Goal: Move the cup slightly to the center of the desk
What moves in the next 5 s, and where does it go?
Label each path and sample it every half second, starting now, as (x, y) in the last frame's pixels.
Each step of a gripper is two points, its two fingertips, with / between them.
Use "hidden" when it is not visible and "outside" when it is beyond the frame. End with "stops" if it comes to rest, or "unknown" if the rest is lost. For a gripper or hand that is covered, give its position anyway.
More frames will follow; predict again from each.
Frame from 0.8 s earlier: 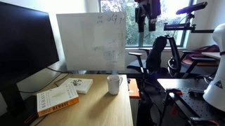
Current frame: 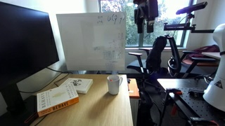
white mug: (114, 85) (114, 85) (114, 85) (114, 85) (114, 85) (114, 85) (114, 85) (114, 85) (114, 85) (108, 84) (100, 85)
gripper: (140, 33)/(149, 32) (130, 41)/(132, 43) (121, 52)/(117, 55) (112, 65)/(103, 69) (109, 74)/(97, 77) (108, 75)/(96, 78) (109, 77)/(99, 81) (111, 81)/(103, 85) (110, 85)/(107, 87) (107, 85)/(106, 86) (94, 84)/(93, 85)

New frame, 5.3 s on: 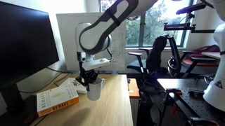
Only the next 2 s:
white mug: (94, 89) (93, 97) (92, 99) stops
gripper: (89, 89)/(88, 90) (88, 98)/(86, 99) (87, 98)/(83, 101) (90, 82)/(78, 89) (95, 73)/(84, 80)

